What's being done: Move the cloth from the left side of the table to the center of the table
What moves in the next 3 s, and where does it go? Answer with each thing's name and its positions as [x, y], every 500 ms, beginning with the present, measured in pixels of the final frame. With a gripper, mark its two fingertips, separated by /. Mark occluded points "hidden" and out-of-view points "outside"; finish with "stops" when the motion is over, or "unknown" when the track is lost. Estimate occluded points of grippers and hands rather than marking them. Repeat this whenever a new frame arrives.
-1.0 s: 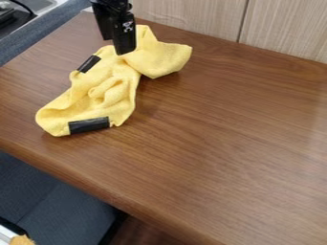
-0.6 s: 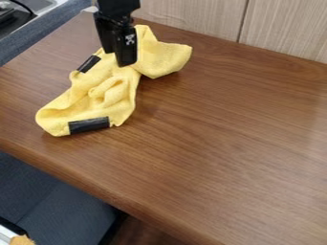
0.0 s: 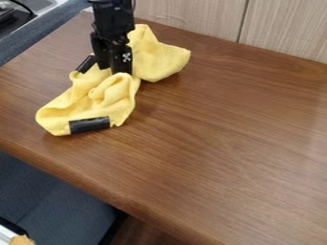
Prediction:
yellow cloth with black tape: [114, 83] [121, 84] [149, 92] [170, 112] [175, 128] [176, 132] [176, 131]
black robot gripper: [123, 79]/[106, 68] [130, 82]/[114, 70] [158, 96]/[144, 79] [180, 120]/[168, 98] [186, 135]/[176, 110] [186, 113]/[175, 90] [184, 89]/[173, 68]

